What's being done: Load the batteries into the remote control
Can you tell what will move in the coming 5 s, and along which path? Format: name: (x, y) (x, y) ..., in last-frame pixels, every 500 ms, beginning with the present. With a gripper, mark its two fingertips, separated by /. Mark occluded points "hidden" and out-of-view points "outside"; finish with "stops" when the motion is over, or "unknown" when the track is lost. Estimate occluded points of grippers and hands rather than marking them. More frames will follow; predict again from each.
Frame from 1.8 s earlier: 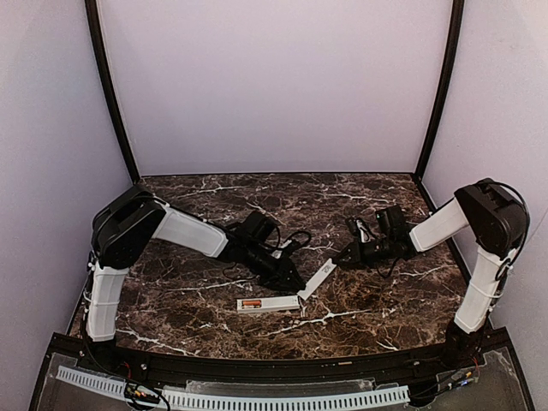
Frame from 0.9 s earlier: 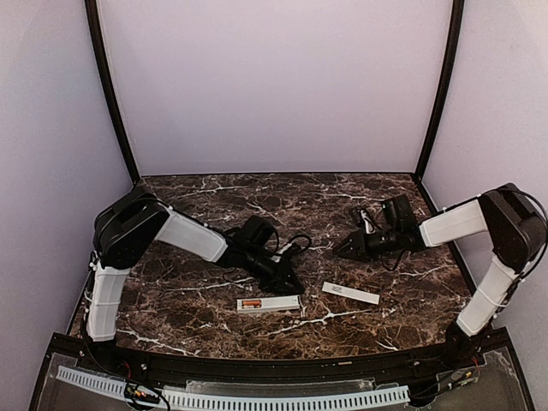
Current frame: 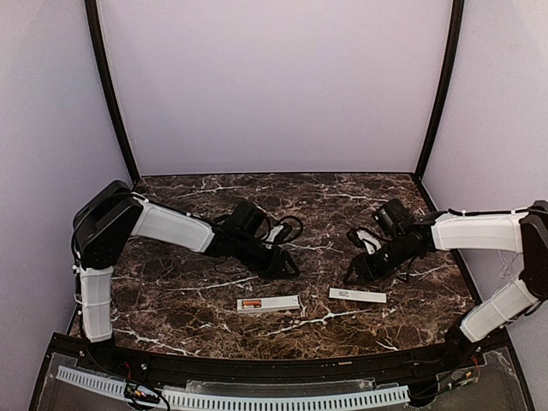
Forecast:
white battery cover: (358, 295) (358, 295) (353, 294) (347, 291) (341, 289) (336, 287) (330, 285) (324, 282) (318, 280) (313, 278) (313, 278)
left gripper: (297, 277)/(300, 273) (298, 269)/(300, 266) (297, 270)/(300, 267) (296, 273)/(299, 269) (295, 275)/(298, 272) (295, 278)/(298, 274) (294, 280)/(297, 277) stops
right gripper: (348, 284)/(343, 281) (371, 300)/(367, 290) (370, 301)/(366, 291) (365, 299)/(361, 290) (360, 298)/(356, 289) (355, 296)/(352, 289) (351, 295)/(347, 288) (346, 293)/(342, 287) (341, 292)/(337, 287) (337, 289)/(334, 285) (340, 282)/(337, 279)

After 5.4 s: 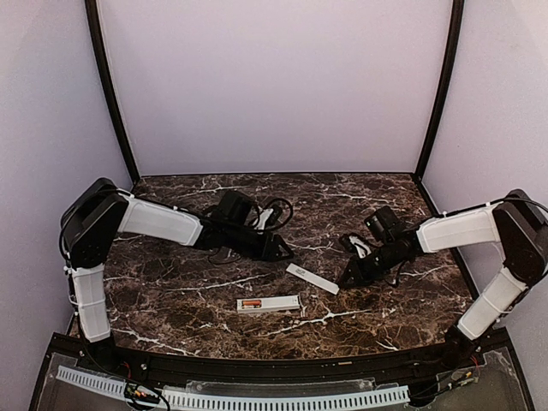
white battery cover: (313, 278) (312, 278) (310, 278) (309, 278) (308, 278) (307, 277) (308, 274) (305, 271) (305, 254) (305, 265) (305, 255)
left gripper: (290, 258)/(294, 254) (291, 267)/(295, 263) (292, 266)/(297, 263) (292, 266)/(297, 263) (292, 266)/(297, 263) (292, 266)/(296, 263) (293, 265)/(297, 262) (291, 265)/(294, 260) (289, 244)/(292, 240) (291, 252)/(294, 248) (281, 234)/(285, 229)
right gripper: (341, 288)/(337, 284) (339, 290)/(336, 287) (337, 290)/(334, 287) (336, 290)/(333, 286) (335, 291)/(332, 288) (334, 292)/(331, 289) (334, 292)/(331, 289) (333, 273)/(330, 270) (316, 254)/(314, 250) (305, 265)/(301, 259) (305, 254)/(301, 250)

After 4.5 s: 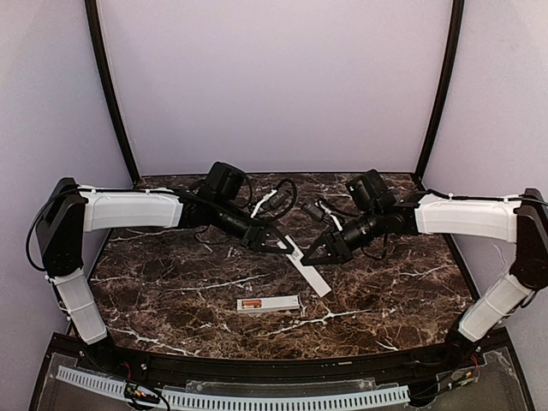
white battery cover: (305, 266) (305, 254) (307, 215) (305, 196) (297, 202) (290, 209) (268, 233) (245, 273) (242, 297) (249, 302) (251, 301)
left gripper: (291, 253)/(295, 249) (280, 233)/(284, 228) (285, 223)/(289, 219) (306, 231)/(310, 226) (298, 237)/(301, 232) (289, 242)/(293, 238) (259, 264)/(261, 259) (224, 295)/(225, 287) (222, 312)/(223, 301) (224, 315)/(226, 305) (228, 312)/(230, 302)
right gripper: (304, 265)/(301, 260) (305, 253)/(301, 249) (307, 213)/(305, 209) (306, 194)/(303, 189) (308, 200)/(304, 193) (309, 206)/(305, 196) (311, 227)/(328, 207) (303, 273)/(308, 246) (291, 296)/(290, 270) (281, 304)/(278, 279) (279, 310)/(277, 288)

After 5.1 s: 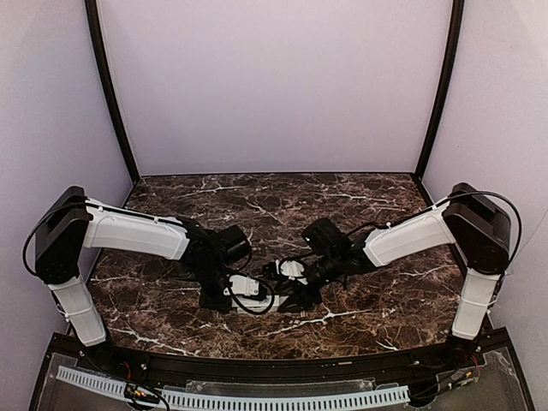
white battery cover: (251, 301) (252, 302) (252, 302) (252, 302) (252, 302) (252, 302) (252, 302) (252, 302) (253, 291) (257, 273) (258, 272)
white remote control: (268, 304) (268, 304) (268, 304) (268, 304) (268, 304) (268, 304) (268, 304) (268, 304) (269, 294) (272, 279) (272, 278)
left gripper: (229, 312)/(230, 301) (231, 312)/(233, 301) (232, 312)/(234, 301) (230, 310)/(232, 299) (223, 304)/(225, 293) (212, 270)/(221, 260) (206, 256)/(215, 244) (202, 253)/(208, 240) (206, 253)/(211, 243) (223, 252)/(227, 247) (232, 263)/(236, 259)
right gripper: (278, 311)/(277, 289) (278, 311)/(278, 292) (279, 312)/(280, 293) (279, 312)/(281, 294) (279, 312)/(281, 294) (279, 312)/(281, 294) (274, 311)/(276, 293) (269, 311)/(270, 292) (268, 301)/(272, 284) (271, 285)/(277, 270) (270, 284)/(277, 269)

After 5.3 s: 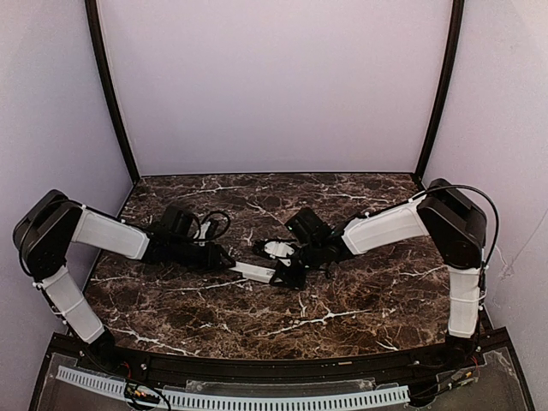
white battery cover: (258, 272) (259, 273) (261, 274) (262, 274) (263, 275) (265, 275) (269, 276) stops
left gripper: (233, 267)/(236, 264) (236, 268)/(240, 265) (241, 271)/(244, 267) (243, 271)/(246, 268) (246, 272)/(249, 269) (250, 274)/(254, 271) (256, 276)/(260, 273) (258, 276)/(261, 272) (259, 274)/(262, 271) (252, 269)/(255, 265) (251, 268)/(255, 265)

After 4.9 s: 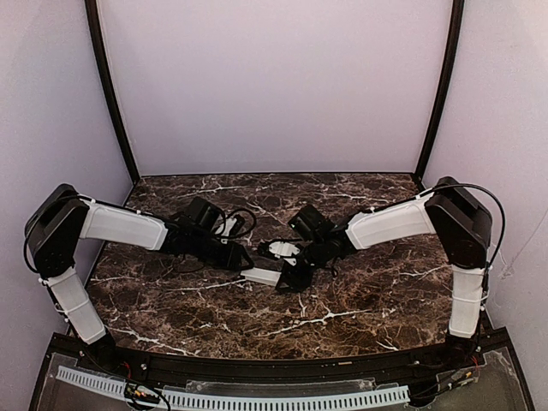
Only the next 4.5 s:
left gripper: (251, 269)/(254, 265) (253, 267)/(257, 264) (255, 268)/(258, 264) (252, 269)/(256, 265) (248, 267)/(251, 264) (242, 265)/(245, 262) (238, 265)/(241, 262) (236, 266)/(240, 263) (241, 265)/(244, 261) (245, 267)/(249, 263)
right gripper: (276, 289)/(283, 271) (276, 289)/(283, 271) (277, 289)/(283, 271) (277, 289)/(284, 271) (274, 286)/(281, 268) (267, 285)/(274, 267) (262, 285)/(268, 266) (259, 285)/(265, 267) (263, 288)/(270, 268) (280, 278)/(280, 267)

